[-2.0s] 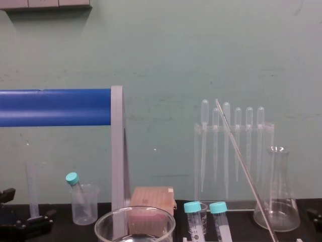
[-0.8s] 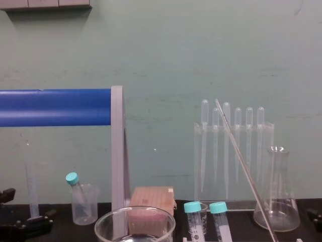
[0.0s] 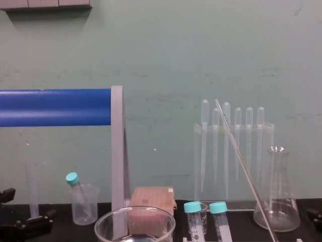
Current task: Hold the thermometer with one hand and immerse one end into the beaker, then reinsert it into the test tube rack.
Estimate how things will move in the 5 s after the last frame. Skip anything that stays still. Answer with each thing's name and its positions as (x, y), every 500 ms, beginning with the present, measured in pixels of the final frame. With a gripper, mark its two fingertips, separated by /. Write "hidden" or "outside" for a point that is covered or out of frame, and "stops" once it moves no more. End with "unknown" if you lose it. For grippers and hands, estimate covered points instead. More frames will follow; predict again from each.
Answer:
right gripper: (308, 213)/(321, 207) (315, 185)/(321, 179) (289, 121)/(309, 117) (239, 96)/(277, 92) (216, 123)/(253, 118) (216, 144)/(251, 141) (213, 144)/(248, 140) (209, 143)/(245, 140) (211, 143)/(241, 140) (213, 144)/(238, 141) (217, 143)/(233, 142)

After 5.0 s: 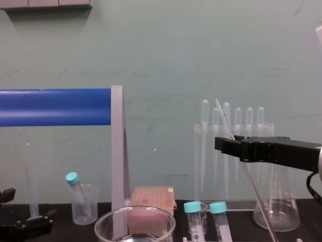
glass thermometer: (252, 184) (252, 184) (252, 184) (258, 150) (250, 96) (213, 76) (172, 78) (136, 99) (125, 123) (123, 145) (124, 156)
right gripper: (217, 143)/(233, 142) (225, 143)/(229, 143) (225, 143)/(229, 143) (234, 96)/(238, 96) (233, 28)/(237, 29) (199, 6)/(203, 6) (158, 4)/(162, 4) (120, 13)/(124, 14) (106, 56)/(110, 57) (103, 85)/(108, 85) (104, 100)/(109, 100)

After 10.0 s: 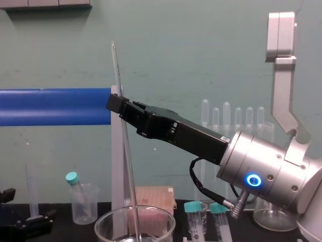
glass thermometer: (128, 157) (128, 157) (128, 157) (128, 157) (128, 157) (128, 157) (128, 157) (128, 157) (128, 157) (138, 150) (186, 117)
right gripper: (110, 101)/(114, 101) (110, 101)/(114, 101) (110, 101)/(114, 101) (110, 101)/(114, 101) (110, 101)/(114, 101) (110, 101)/(114, 101) (110, 101)/(114, 101) (110, 101)/(114, 101) (110, 101)/(114, 101) (120, 94)/(125, 93) (172, 58)/(176, 57)

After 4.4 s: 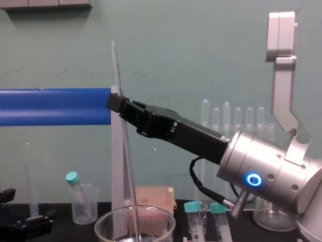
glass thermometer: (128, 157) (176, 123) (224, 90) (268, 69) (295, 98) (293, 118) (282, 132) (275, 147) (274, 158) (274, 167) (274, 174)
right gripper: (110, 101)/(114, 100) (161, 65)/(166, 65) (213, 29)/(218, 29) (259, 5)/(264, 5) (283, 30)/(289, 31) (280, 55)/(286, 56) (268, 71)/(273, 71) (260, 89)/(265, 90) (257, 103)/(263, 104) (256, 116)/(262, 116) (256, 126)/(261, 126)

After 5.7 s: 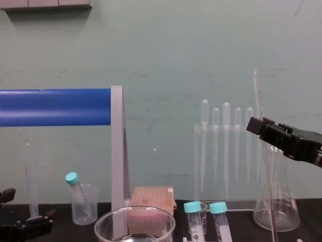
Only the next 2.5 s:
glass thermometer: (267, 171) (253, 183) stops
right gripper: (250, 125)/(262, 124) (244, 124)/(265, 123) (246, 124)/(274, 123) (265, 137)/(290, 136) (298, 173)/(310, 171) (318, 195)/(321, 193)

